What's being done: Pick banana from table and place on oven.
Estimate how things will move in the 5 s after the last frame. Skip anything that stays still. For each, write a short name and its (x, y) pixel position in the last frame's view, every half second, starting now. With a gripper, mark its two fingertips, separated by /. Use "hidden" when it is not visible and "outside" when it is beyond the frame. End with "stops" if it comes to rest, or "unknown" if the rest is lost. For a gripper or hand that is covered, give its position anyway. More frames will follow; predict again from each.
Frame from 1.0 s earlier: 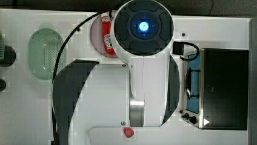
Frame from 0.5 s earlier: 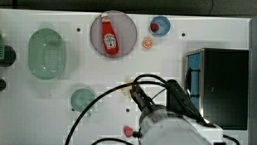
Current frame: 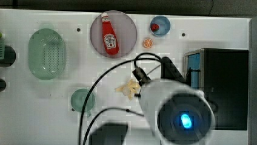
peeled yellow banana: (128, 89) (128, 89) (128, 89) (128, 89) hidden hidden hidden (179, 64) (197, 68) hidden (220, 99)
gripper: (157, 99)/(142, 77) (144, 94)/(132, 79) (138, 91)/(127, 78) (135, 93)/(125, 81) (131, 94)/(126, 88) (131, 94)/(127, 89) (137, 86)/(132, 80) (170, 72)/(165, 63) (222, 81)/(216, 74) (236, 98)/(229, 91) (249, 100)/(232, 87)

